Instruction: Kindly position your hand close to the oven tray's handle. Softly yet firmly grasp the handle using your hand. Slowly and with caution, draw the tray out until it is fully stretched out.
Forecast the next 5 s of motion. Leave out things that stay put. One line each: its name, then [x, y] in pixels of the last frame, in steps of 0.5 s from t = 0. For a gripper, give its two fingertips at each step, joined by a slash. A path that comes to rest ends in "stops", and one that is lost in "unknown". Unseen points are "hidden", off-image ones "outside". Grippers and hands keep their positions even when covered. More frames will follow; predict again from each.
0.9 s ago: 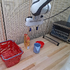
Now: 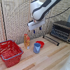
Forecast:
gripper: [41, 30]/[35, 32] [43, 29]/[38, 33] [44, 31]/[40, 35] [48, 31]/[45, 35] [54, 30]/[50, 35] [56, 30]/[53, 34] [59, 30]/[55, 35] [62, 31]/[58, 35] [65, 31]/[61, 35] [65, 31]/[61, 35] [65, 31]/[62, 34]

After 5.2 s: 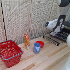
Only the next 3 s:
dark metal oven tray: [64, 31] [64, 31] [63, 31] [62, 32] [61, 32] [59, 32] [59, 33]
gripper: [64, 32]/[63, 33] [63, 32]/[63, 33] [62, 32]/[62, 33] [60, 33]/[60, 33] [58, 33]/[58, 33] [56, 33]/[56, 34] [56, 33]/[55, 34]

